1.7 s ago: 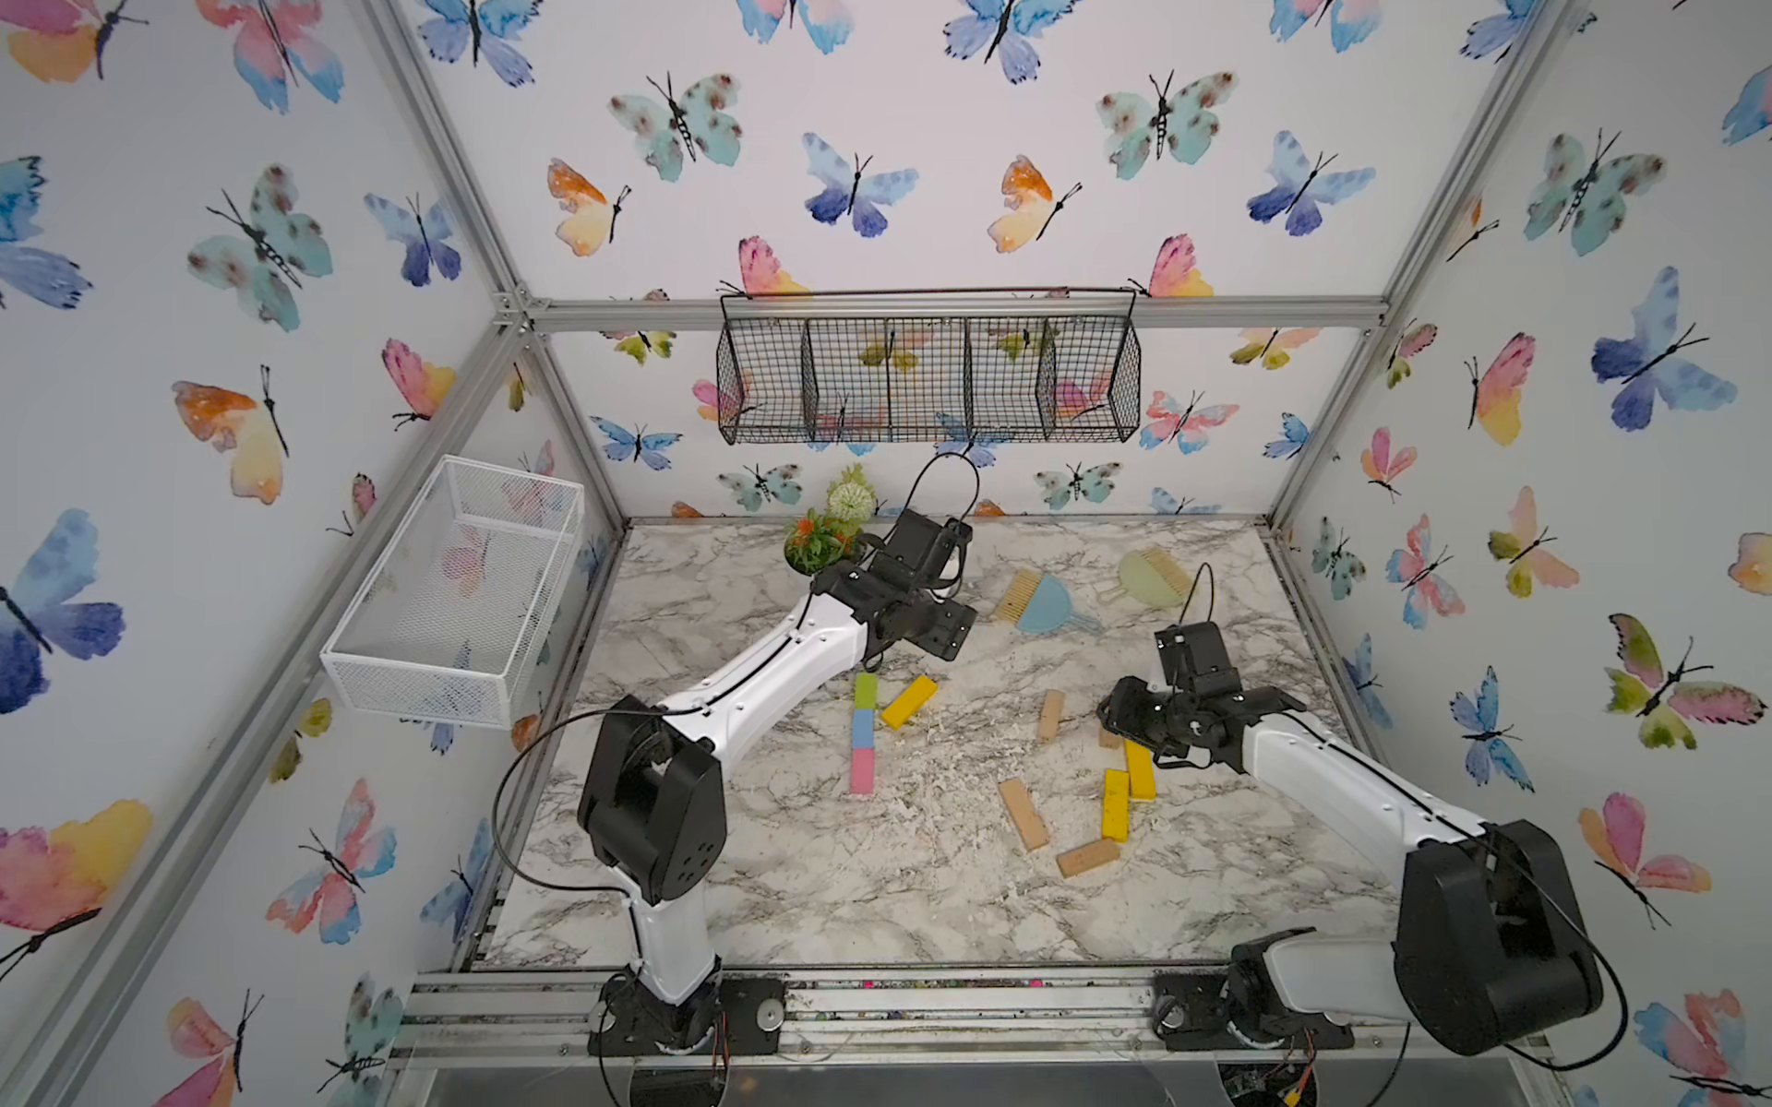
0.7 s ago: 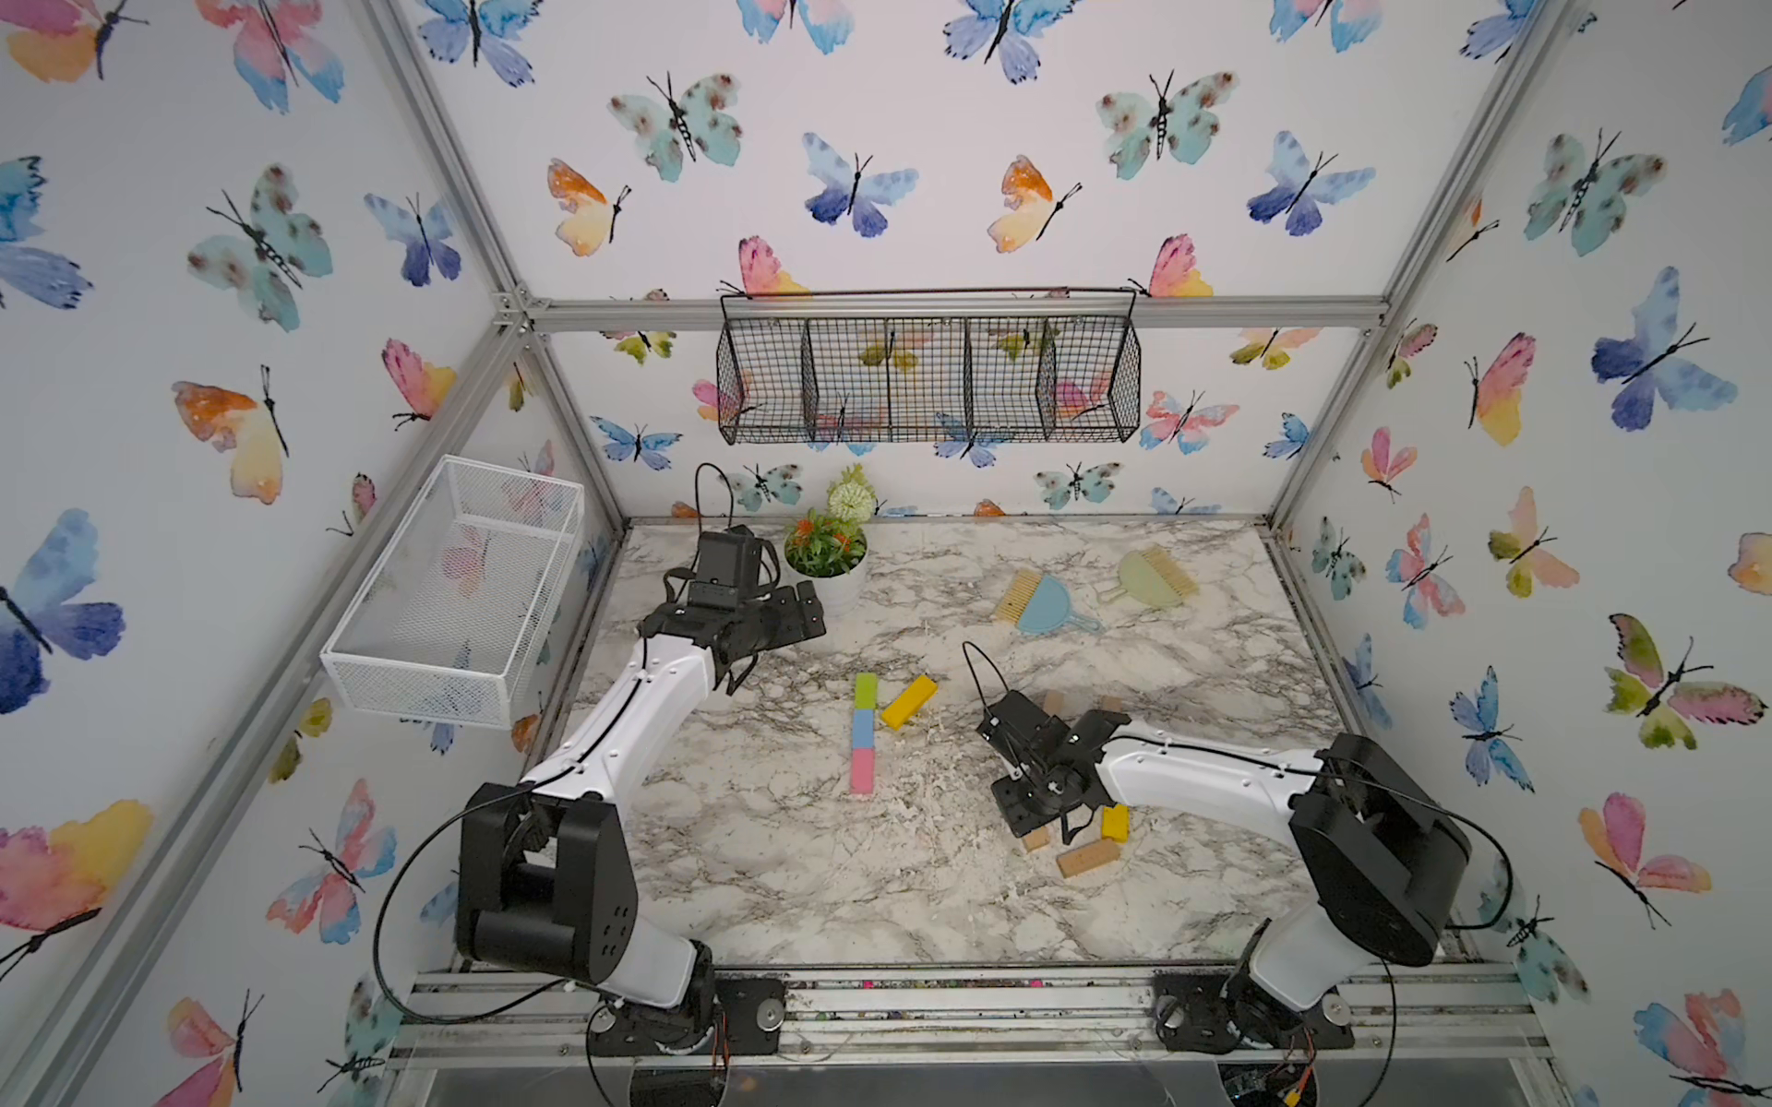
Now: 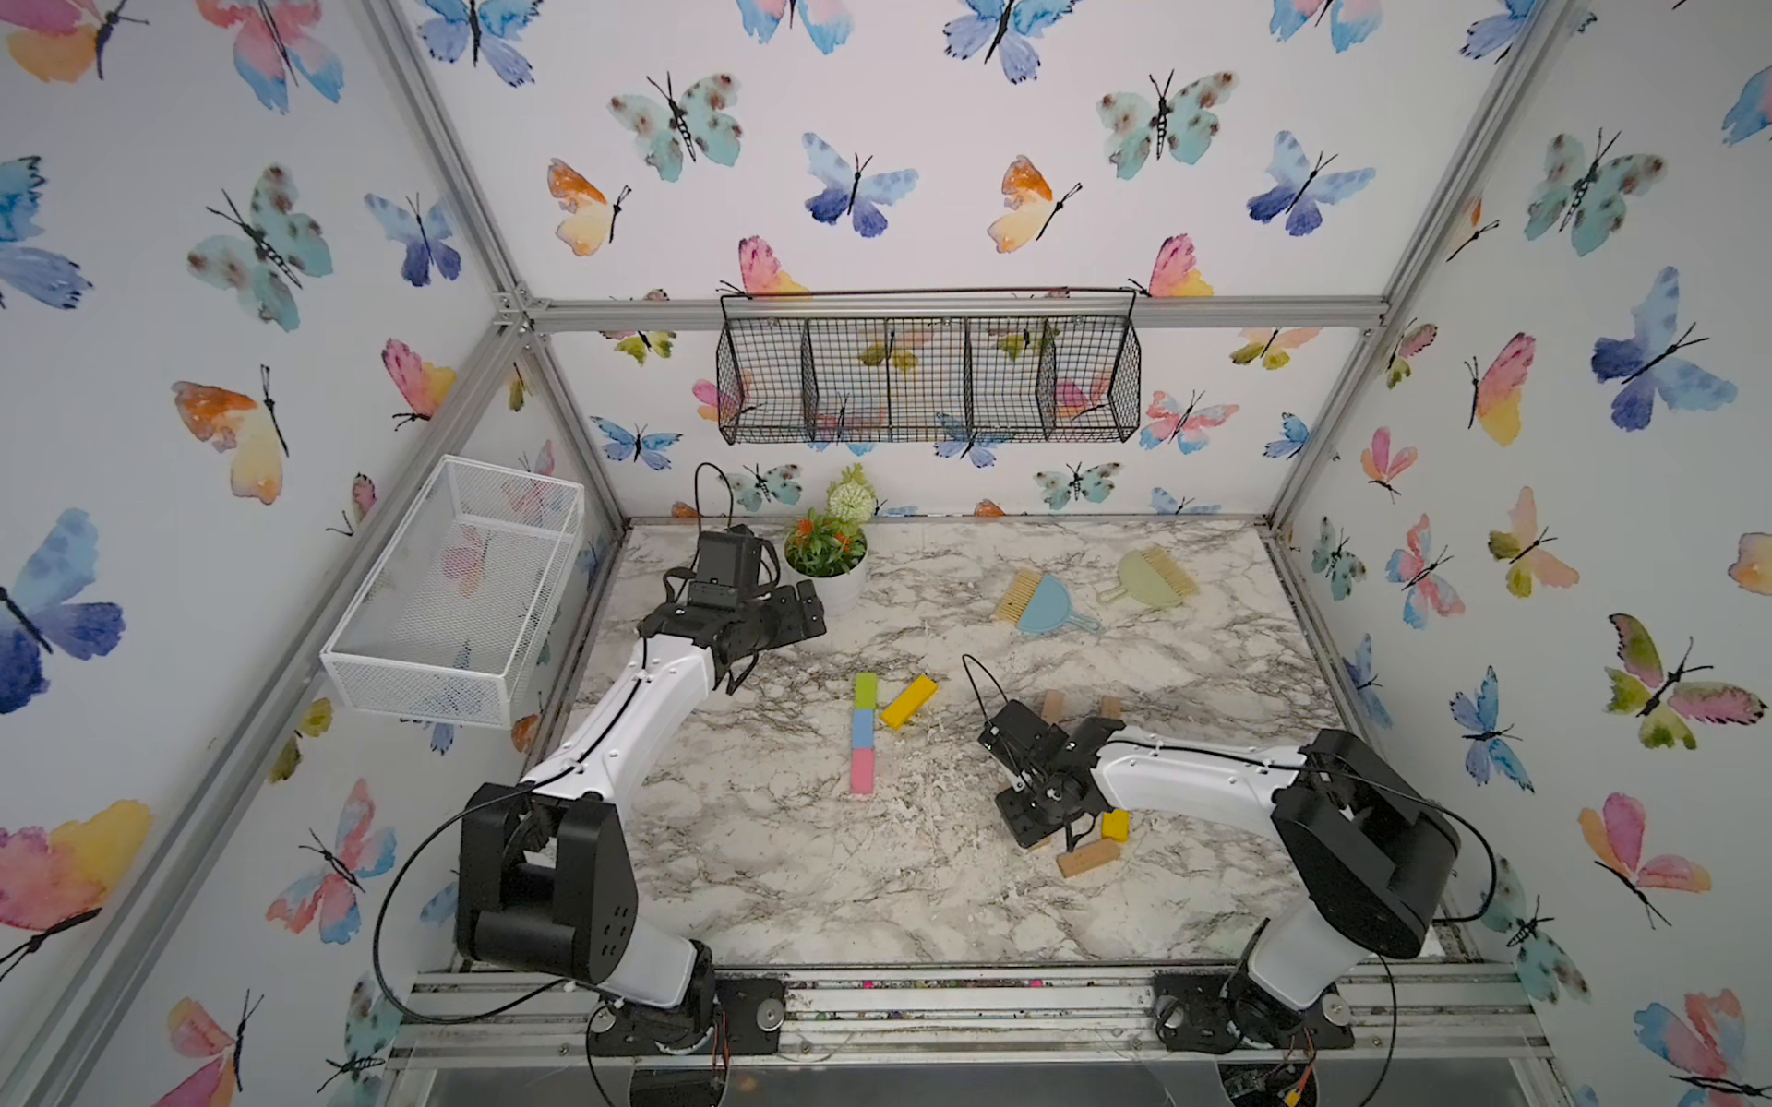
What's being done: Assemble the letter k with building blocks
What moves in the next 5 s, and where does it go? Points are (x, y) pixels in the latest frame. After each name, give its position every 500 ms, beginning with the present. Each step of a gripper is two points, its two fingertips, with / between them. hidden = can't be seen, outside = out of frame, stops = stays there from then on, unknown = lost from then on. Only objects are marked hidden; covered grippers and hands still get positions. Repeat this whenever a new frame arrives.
right gripper: (1013, 819)/(1038, 805) (984, 793)/(1007, 776) (944, 777)/(964, 757) (917, 770)/(937, 751) (905, 767)/(924, 748) stops

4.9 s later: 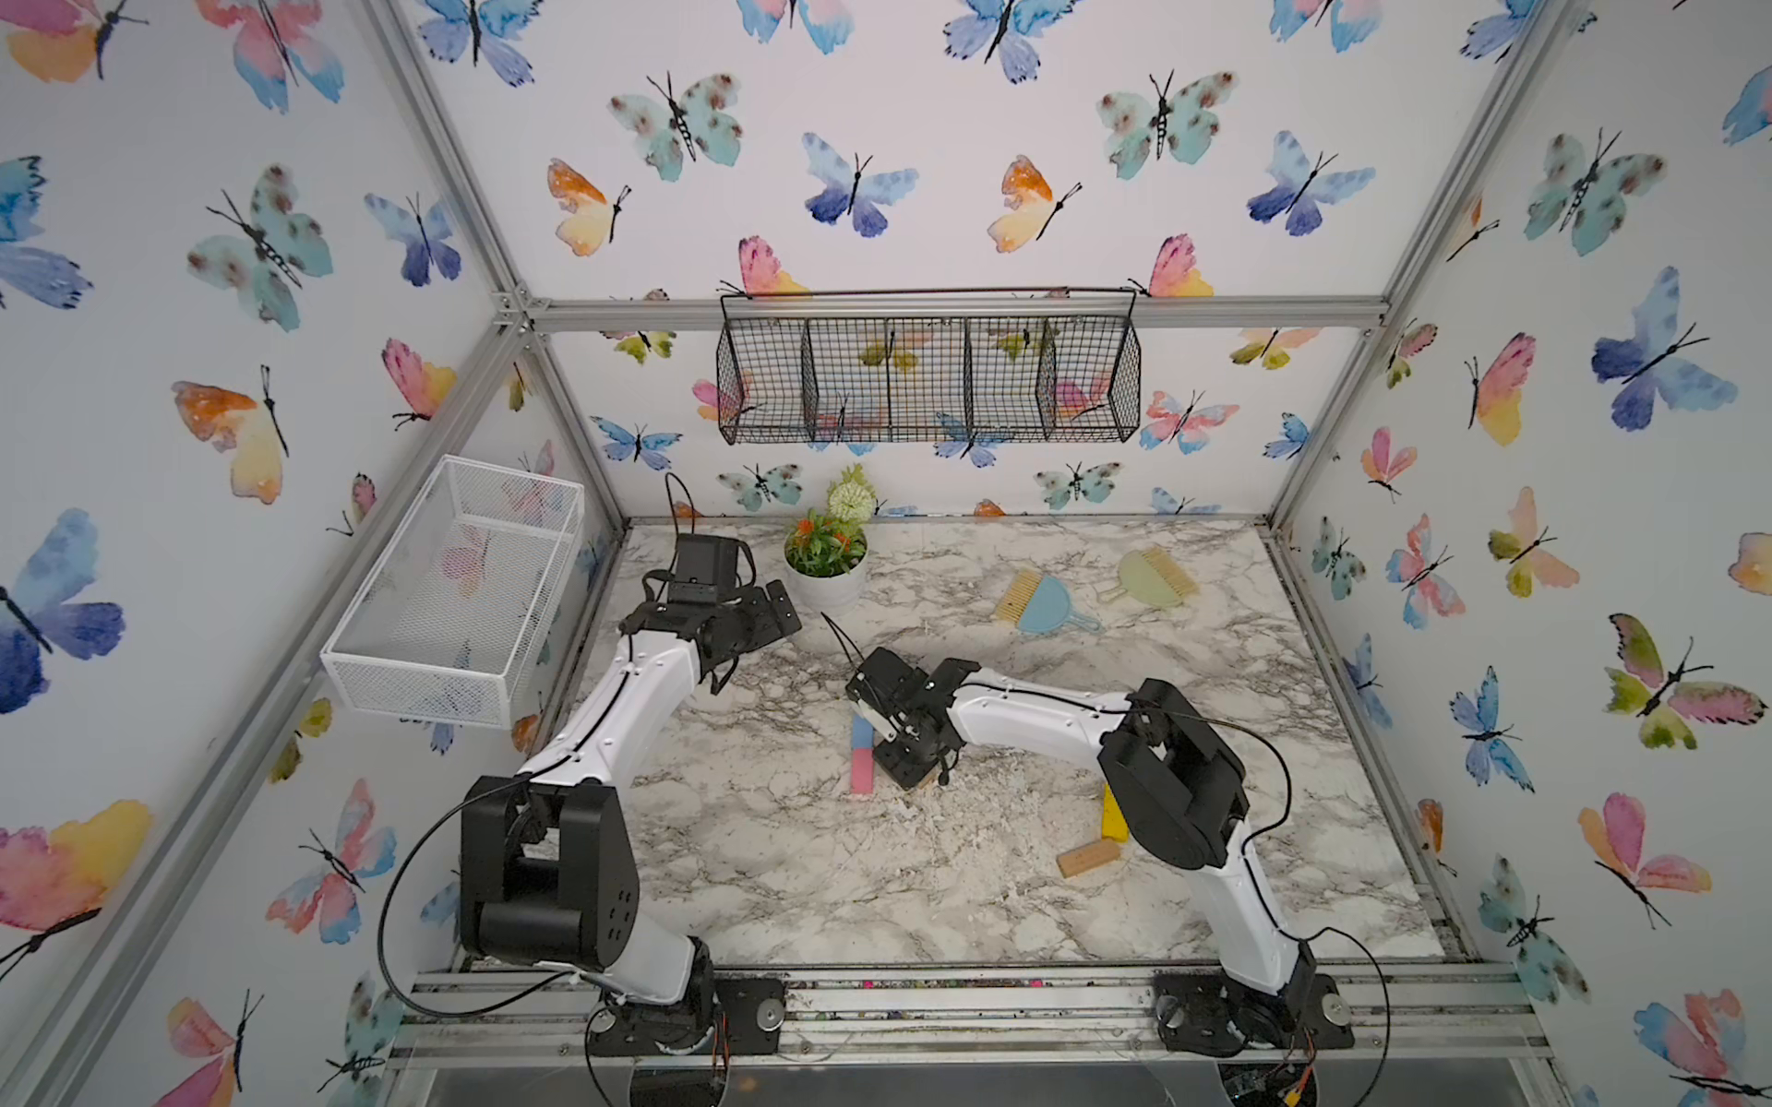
left gripper: (800, 628)/(778, 581) (800, 628)/(778, 582) (800, 628)/(778, 583) (842, 644)/(828, 598) (949, 685)/(960, 655) (1022, 716)/(1055, 715) (1038, 722)/(1069, 725) (1043, 721)/(1069, 725) (1040, 718)/(1062, 722) (975, 699)/(997, 700) (961, 695)/(983, 695)
right gripper: (891, 764)/(914, 744) (893, 764)/(918, 742) (894, 764)/(922, 740) (949, 734)/(968, 700) (1083, 688)/(1094, 643) (1165, 689)/(1188, 647) (1167, 694)/(1192, 652) (1165, 699)/(1188, 656) stops

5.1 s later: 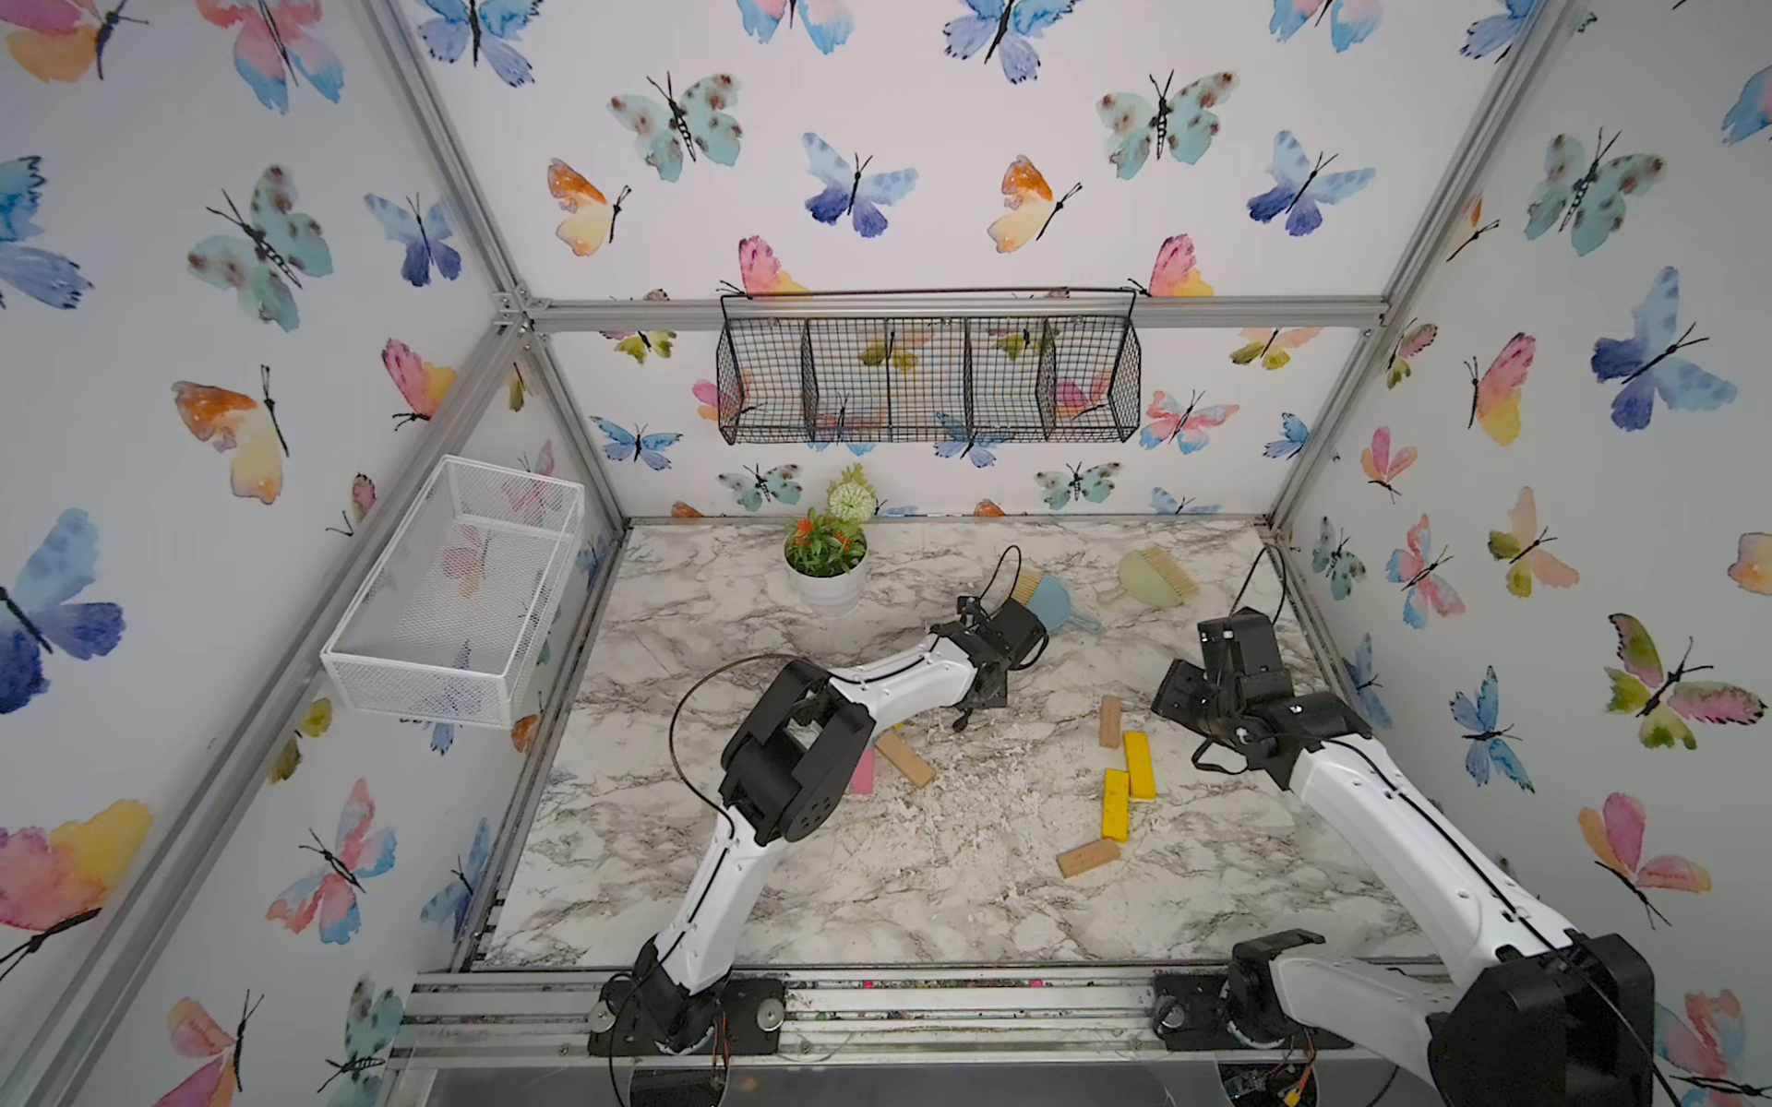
left gripper: (961, 695)/(983, 695) (961, 695)/(983, 695) (960, 695)/(984, 695) (957, 695)/(987, 695) (955, 695)/(991, 695) (966, 677)/(1004, 675) (918, 653)/(957, 648) (848, 647)/(888, 642) stops
right gripper: (1155, 708)/(1177, 664) (1153, 710)/(1175, 666) (1152, 711)/(1174, 667) (1152, 711)/(1174, 667) (1150, 711)/(1172, 669) (1131, 722)/(1145, 681) (1116, 716)/(1131, 679) (1102, 718)/(1129, 697) (1092, 722)/(1126, 720) (1096, 722)/(1123, 722) (1067, 715)/(1095, 715)

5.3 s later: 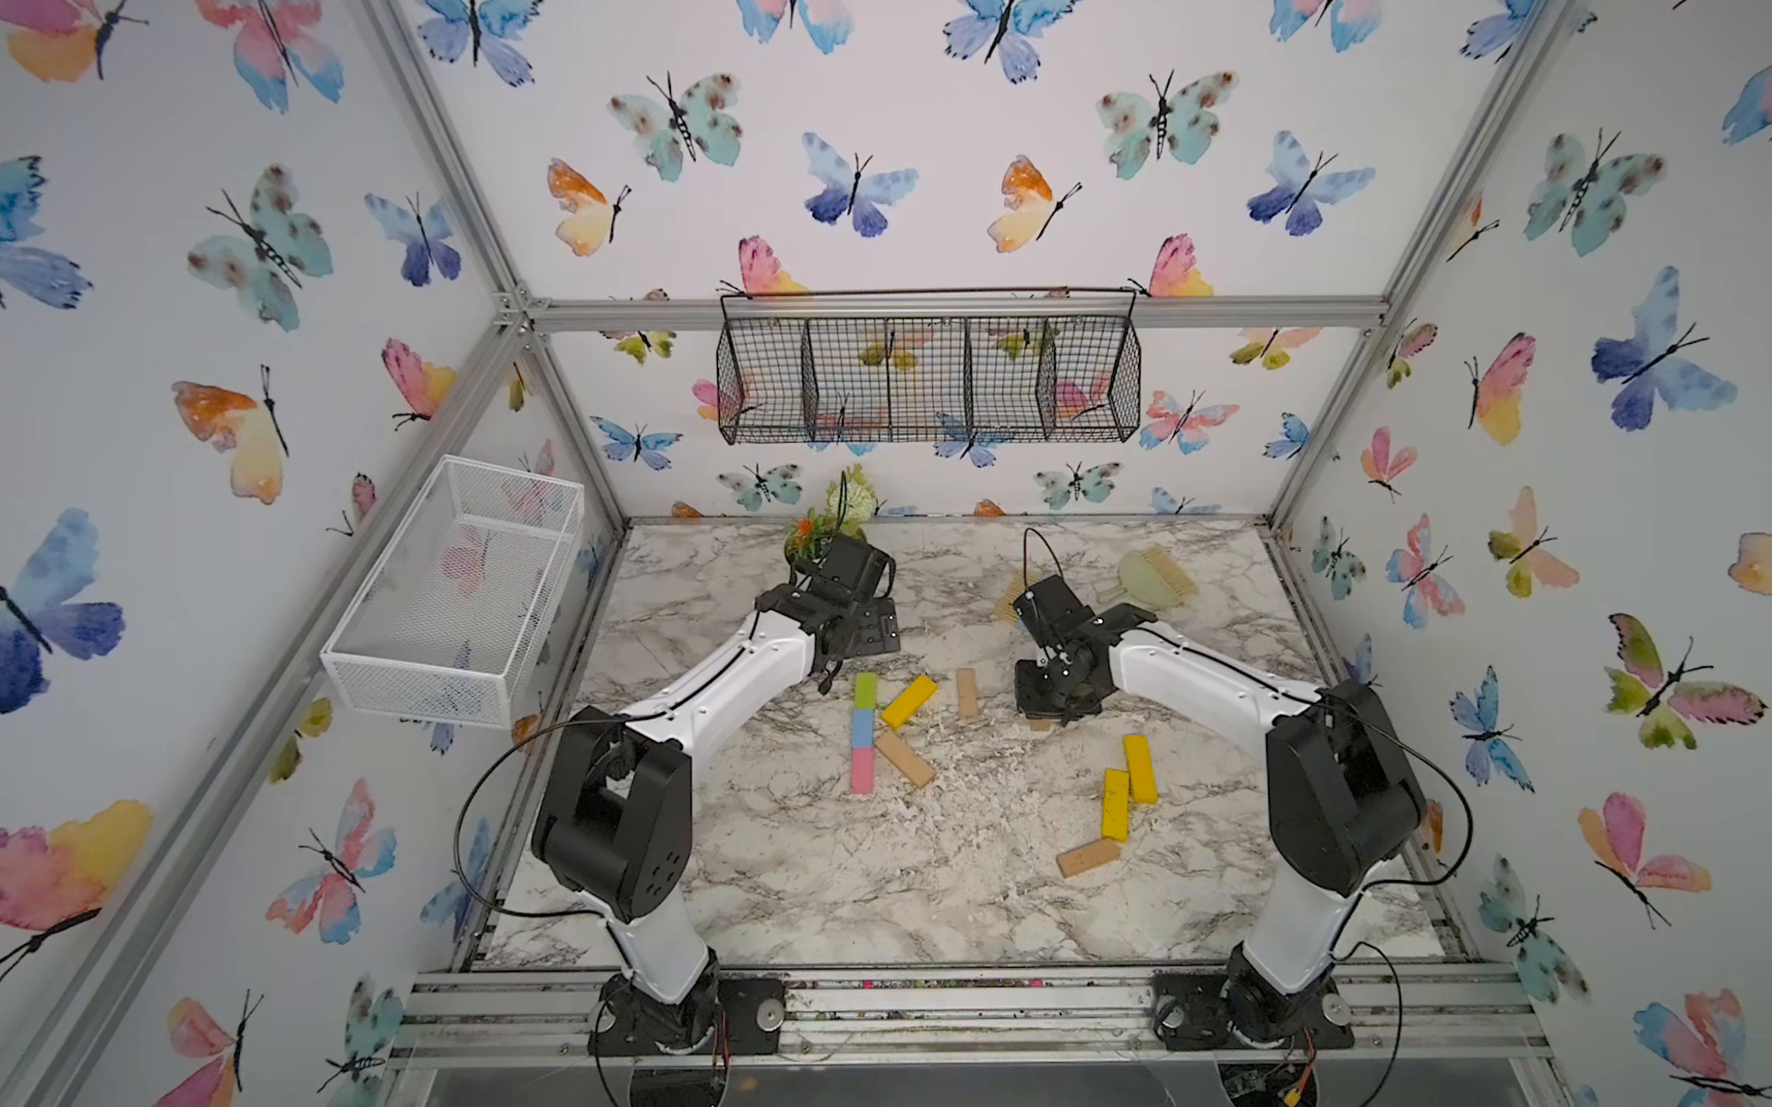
short brown wooden block: (1041, 708) (1009, 733) (982, 751) (974, 744) stops
left gripper: (856, 656)/(897, 650) (837, 651)/(879, 643) (822, 648)/(864, 637) (822, 648)/(864, 637) (822, 648)/(864, 637) (822, 649)/(864, 637) (846, 660)/(882, 642) (962, 721)/(982, 677) (1044, 818)/(1077, 787) (1085, 866)/(1090, 833) (1094, 871)/(1080, 842)
right gripper: (1027, 708)/(1055, 708) (995, 732)/(1023, 732) (968, 749)/(995, 749) (961, 742)/(988, 742) (957, 739)/(984, 739) (953, 739)/(988, 739) (970, 727)/(1006, 718) (1089, 678)/(1107, 637) (1190, 686)/(1219, 647) (1204, 692)/(1237, 655) (1200, 694)/(1233, 658)

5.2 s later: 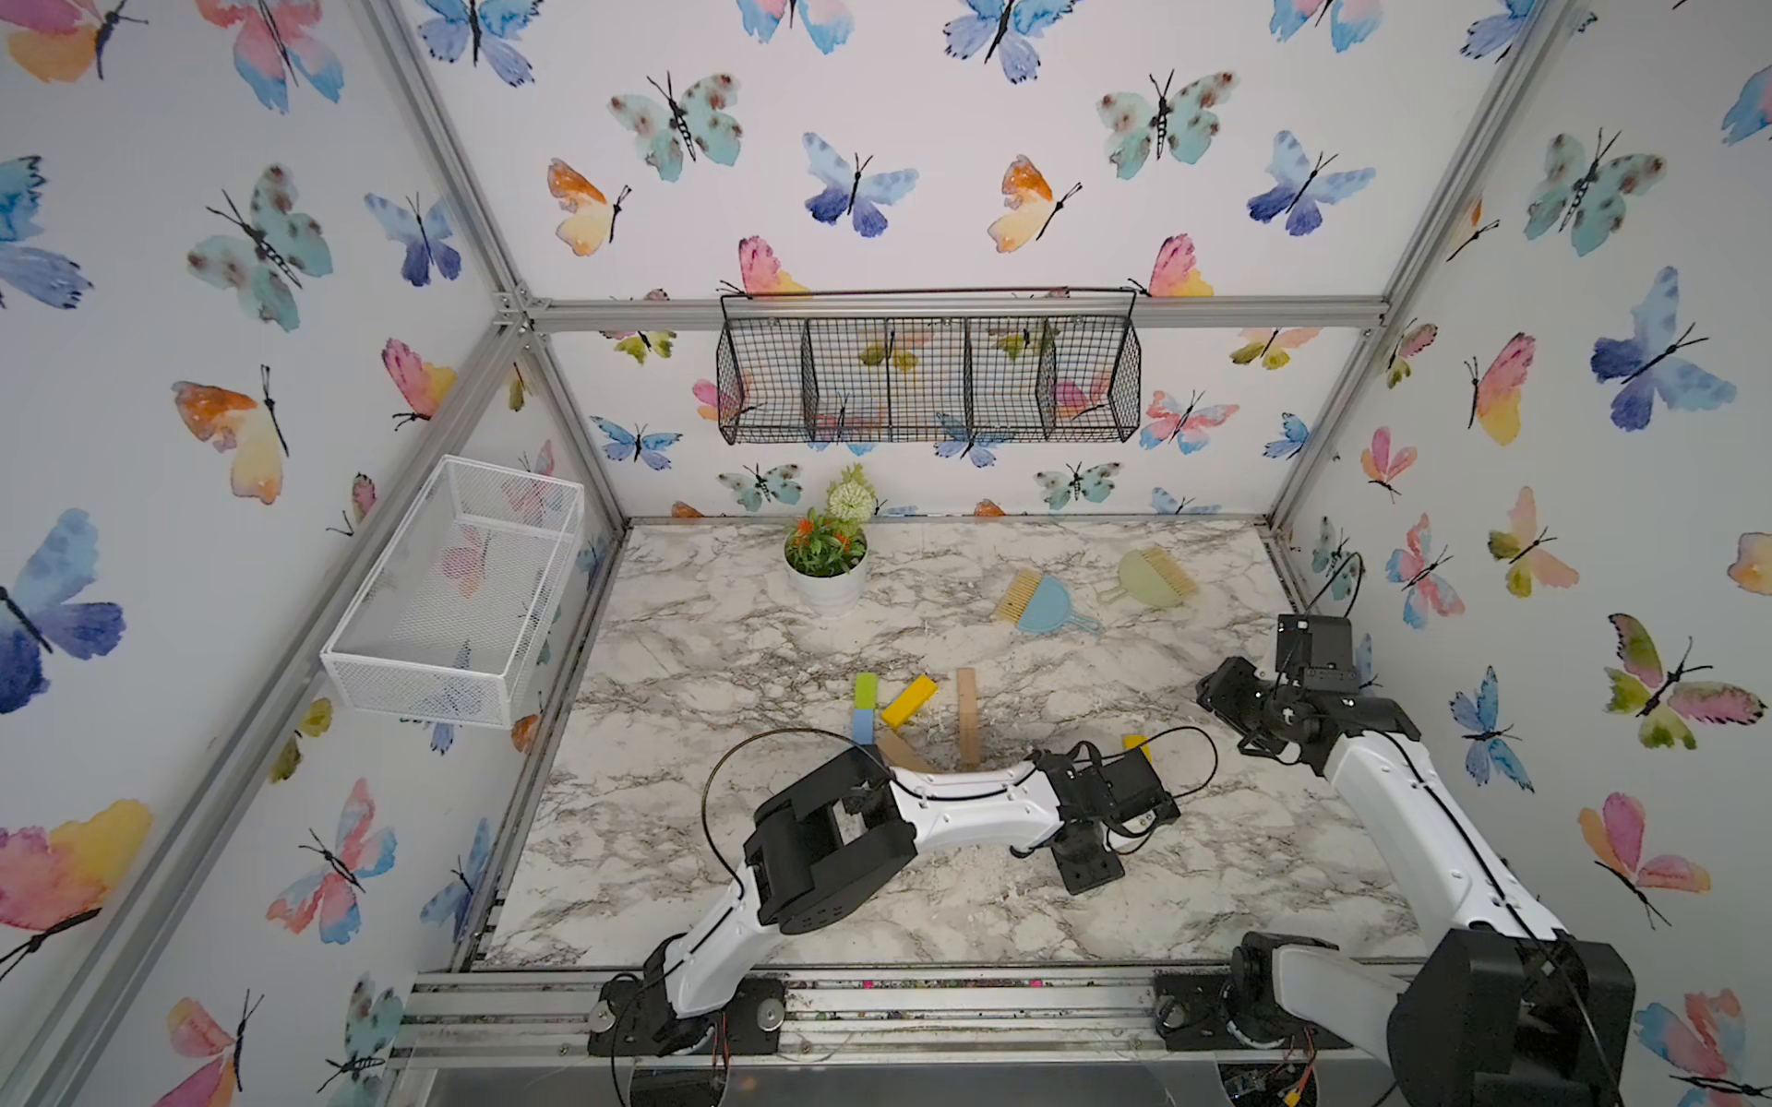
left gripper: (1094, 869)/(1080, 844) (1084, 860)/(1070, 835) (1038, 809)/(1018, 793) (975, 770)/(950, 771) (986, 787)/(961, 790) stops

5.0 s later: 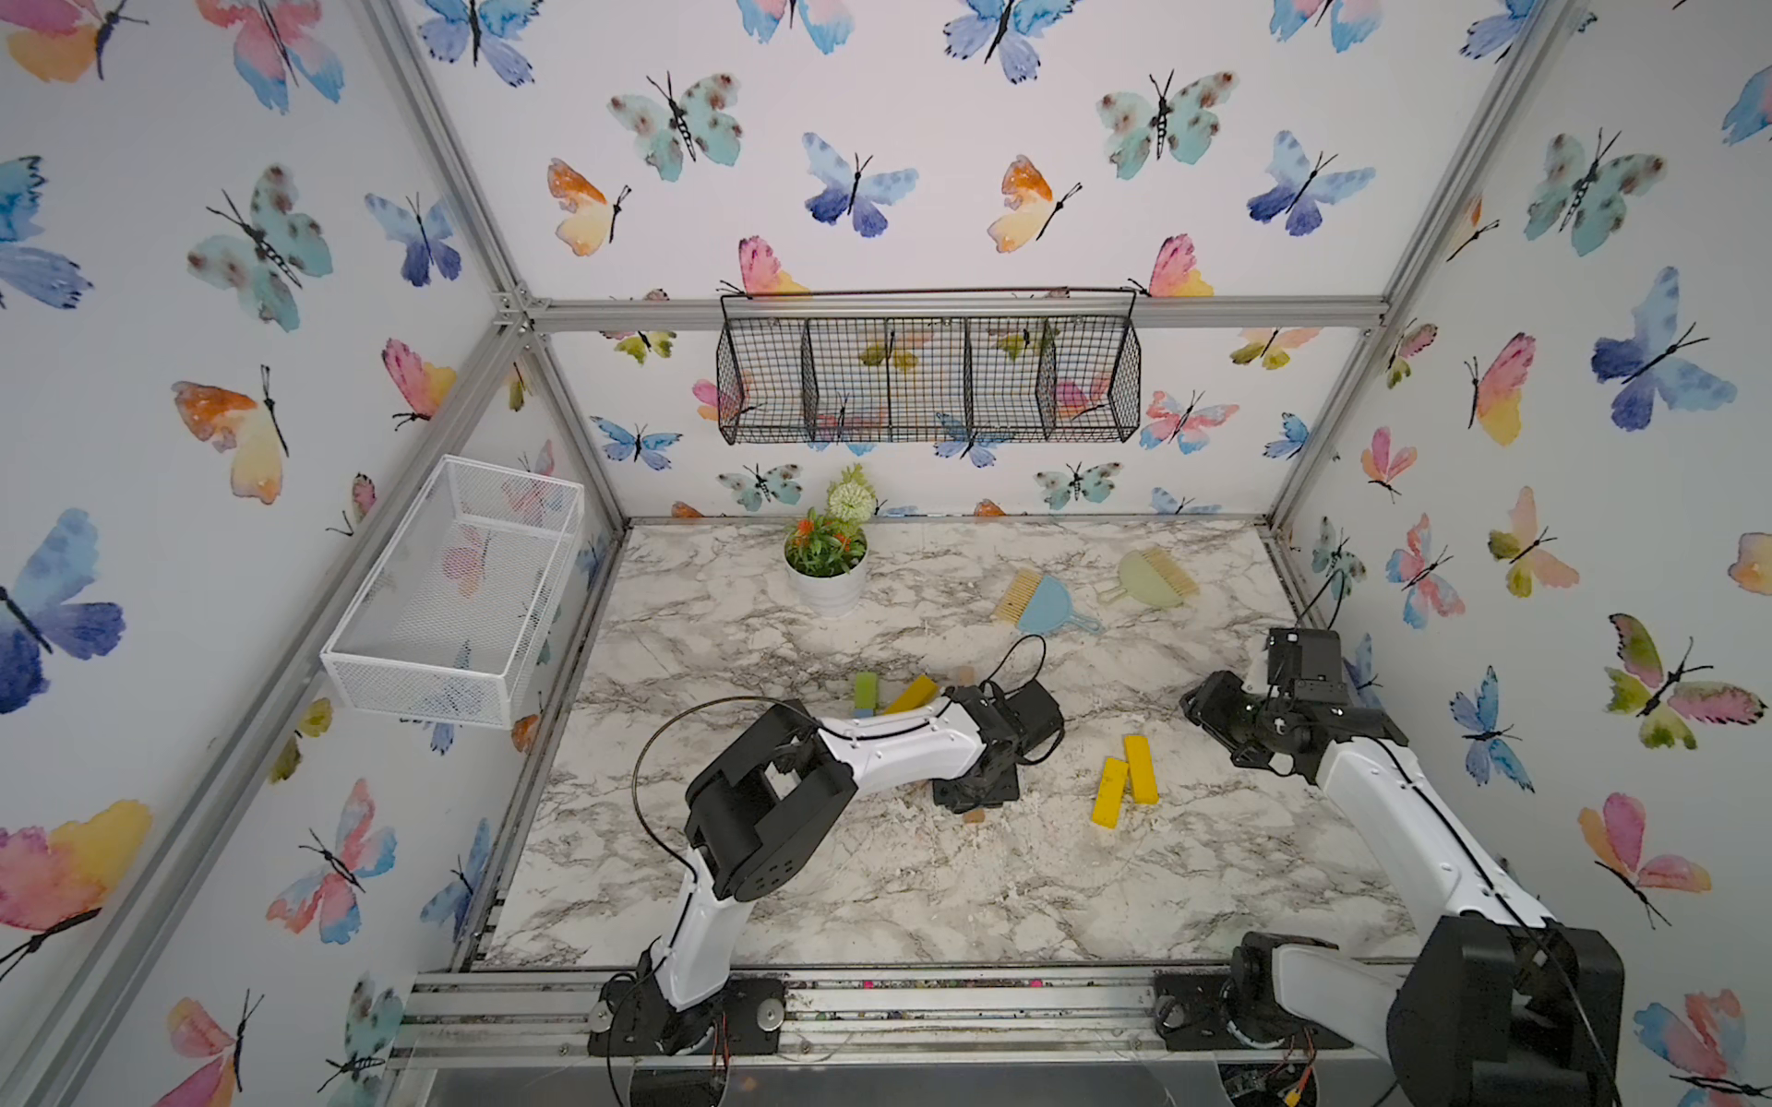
left gripper: (986, 792)/(961, 794) (986, 792)/(961, 794) (987, 792)/(961, 794) (988, 792)/(961, 794) (990, 792)/(959, 794) (993, 792)/(956, 794) (1036, 774)/(995, 772) (1076, 776)/(1036, 768) (1111, 791)/(1075, 778) (1126, 799)/(1092, 787) (1124, 797)/(1097, 789)

